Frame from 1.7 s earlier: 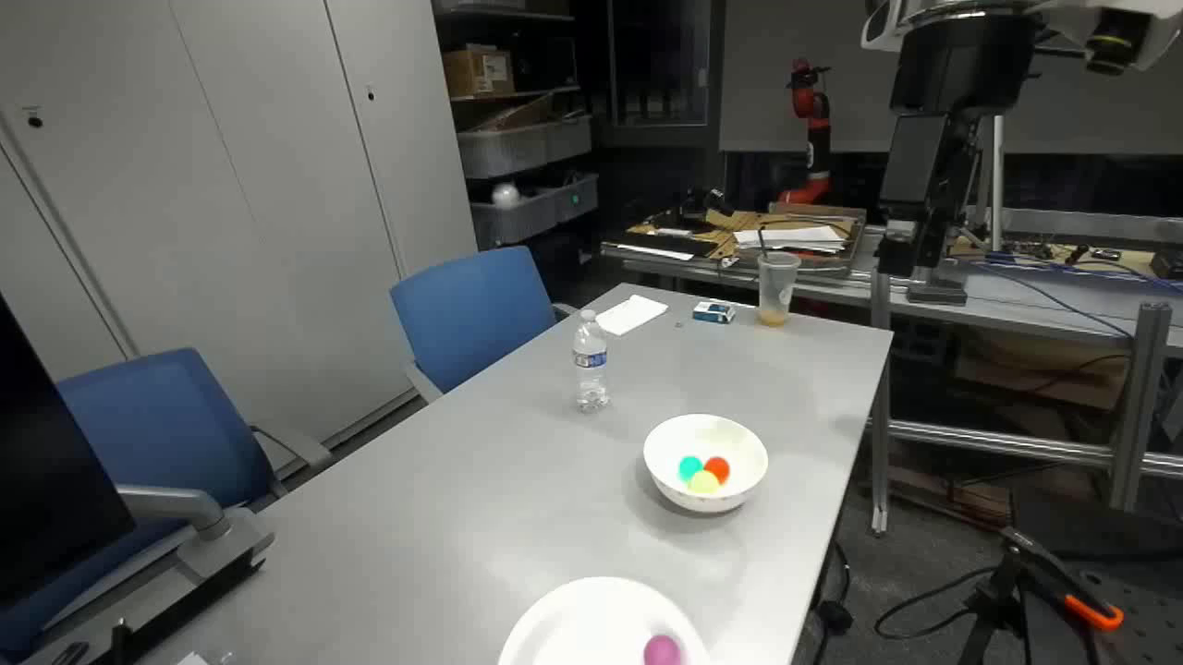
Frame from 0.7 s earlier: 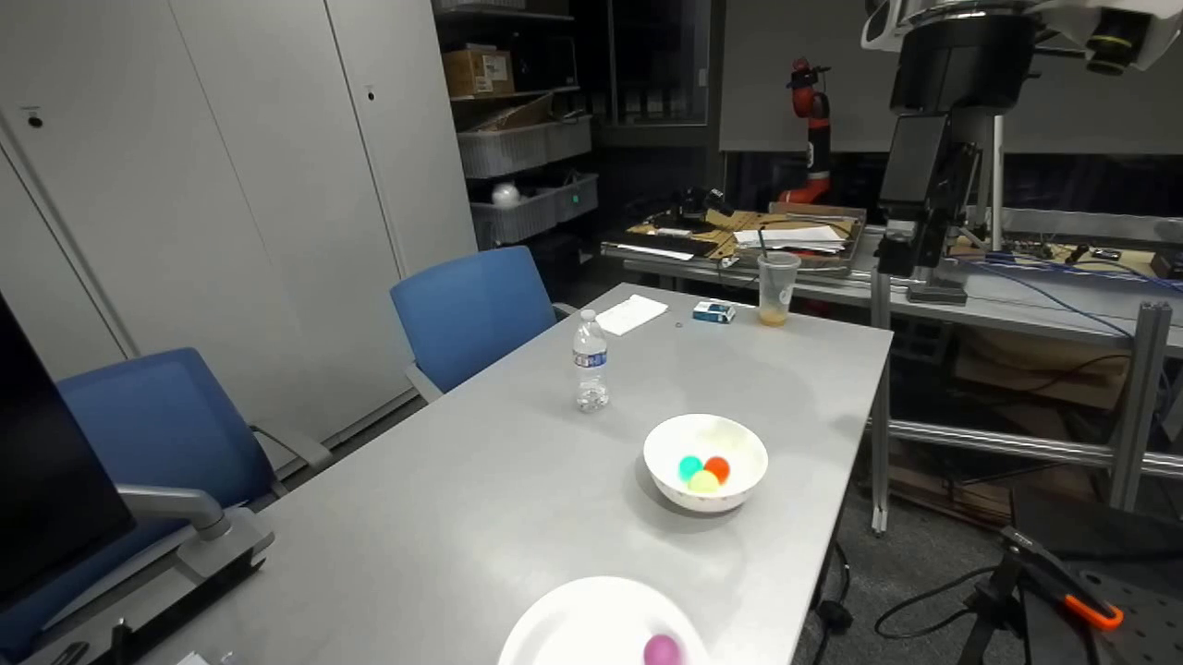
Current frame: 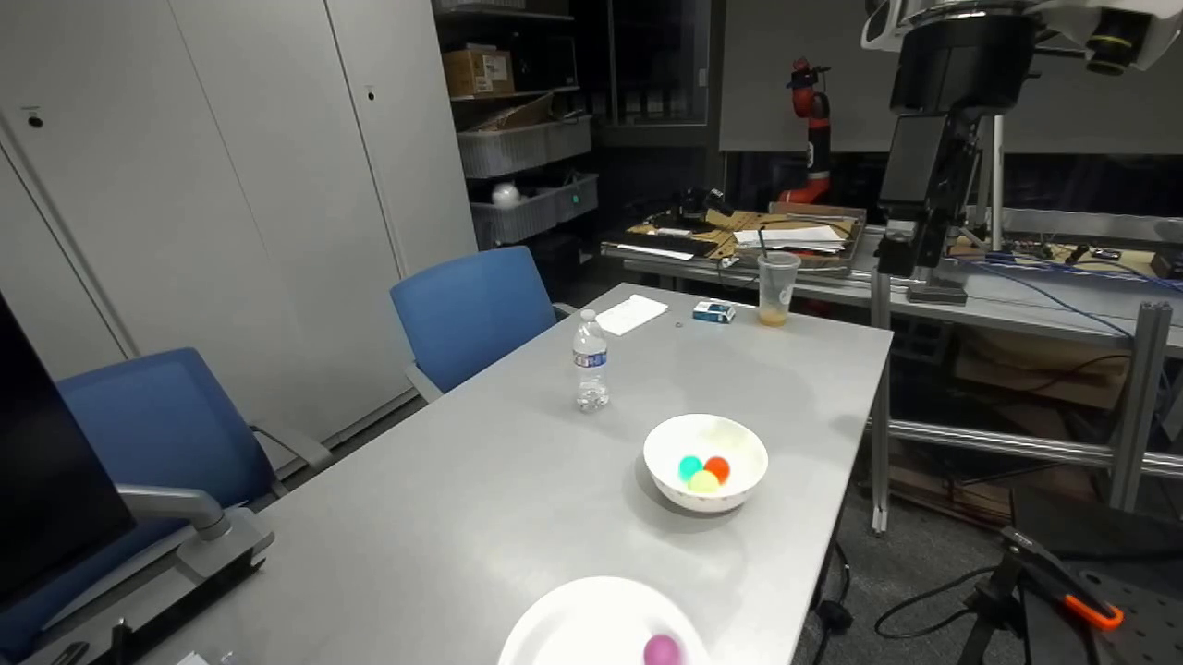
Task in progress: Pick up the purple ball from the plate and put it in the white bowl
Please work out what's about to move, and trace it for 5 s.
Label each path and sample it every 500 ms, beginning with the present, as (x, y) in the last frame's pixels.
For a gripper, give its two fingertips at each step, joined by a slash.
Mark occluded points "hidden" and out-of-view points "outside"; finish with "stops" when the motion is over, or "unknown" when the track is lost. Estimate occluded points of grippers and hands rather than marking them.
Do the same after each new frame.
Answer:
gripper: (923, 262)/(897, 272) (920, 263)/(893, 273) (785, 333)/(741, 374) (789, 327)/(745, 366) (781, 388)/(742, 437) (745, 472)/(710, 532) (721, 534)/(692, 606) (717, 538)/(688, 611) (715, 568)/(690, 644) (684, 584)/(661, 660) (674, 602)/outside

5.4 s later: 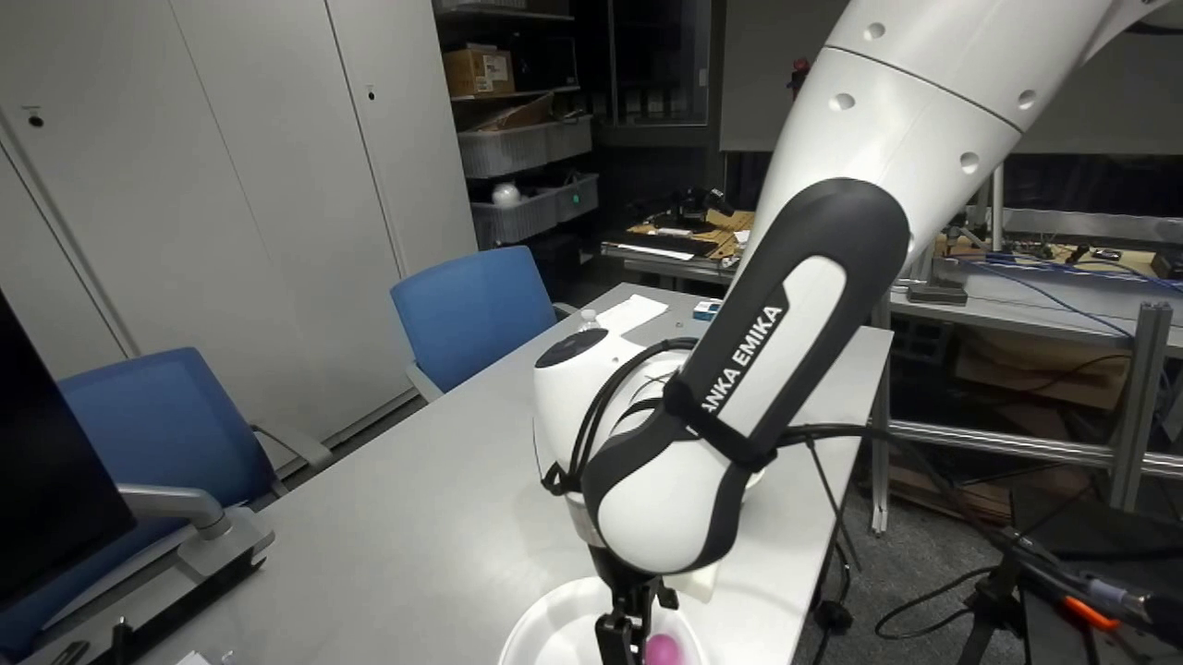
purple ball: (662, 652) (662, 652) (661, 648) (653, 654) (649, 635) (662, 562) (675, 489) (681, 463) (684, 447) (686, 386) (691, 406)
gripper: (669, 607)/outside (669, 615)/outside (663, 626)/outside (655, 644)/outside (648, 626)/(637, 659) (656, 558)/(644, 589) (675, 472)/(663, 495) (684, 455)/(671, 478) (685, 440)/(671, 461) (691, 378)/(675, 392) (698, 402)/(680, 415)

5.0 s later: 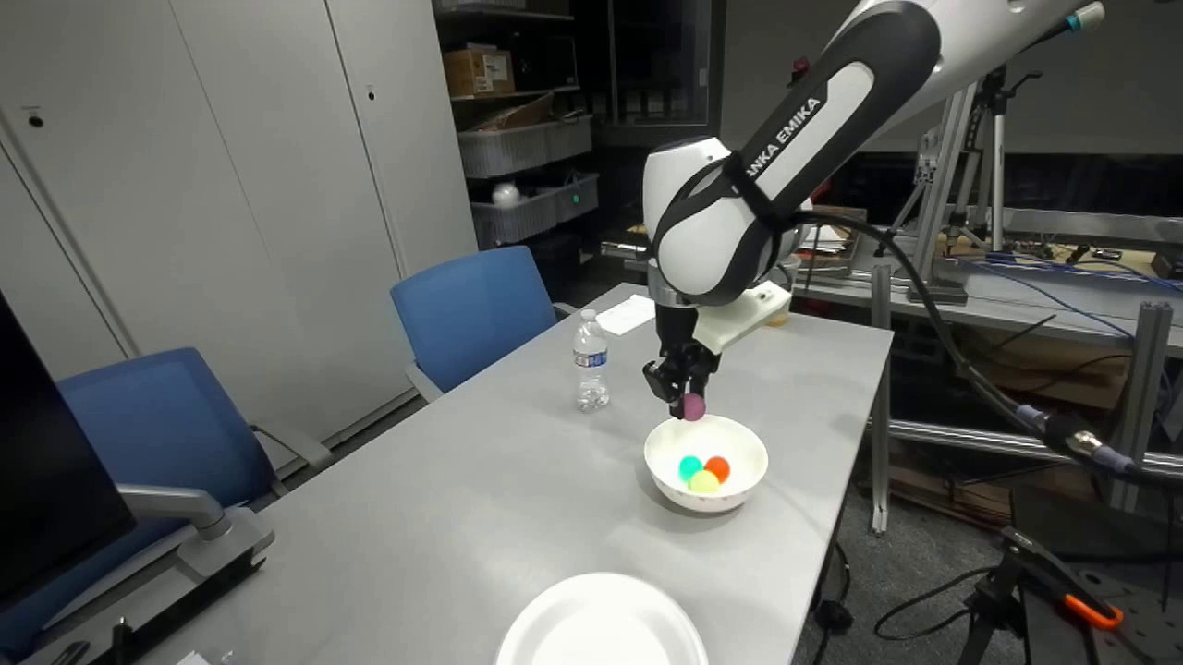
purple ball: (691, 406) (690, 415) (704, 419) (708, 426) (704, 443) (702, 455) stops
gripper: (698, 402)/(680, 415) (697, 411)/(679, 423) (713, 413)/(695, 425) (717, 421)/(699, 432) (723, 420)/(689, 440) (719, 414)/(678, 440) (707, 407)/(665, 434) (715, 405)/(671, 434) (732, 403)/(686, 435) (759, 407)/(713, 442) (769, 408)/(724, 444)

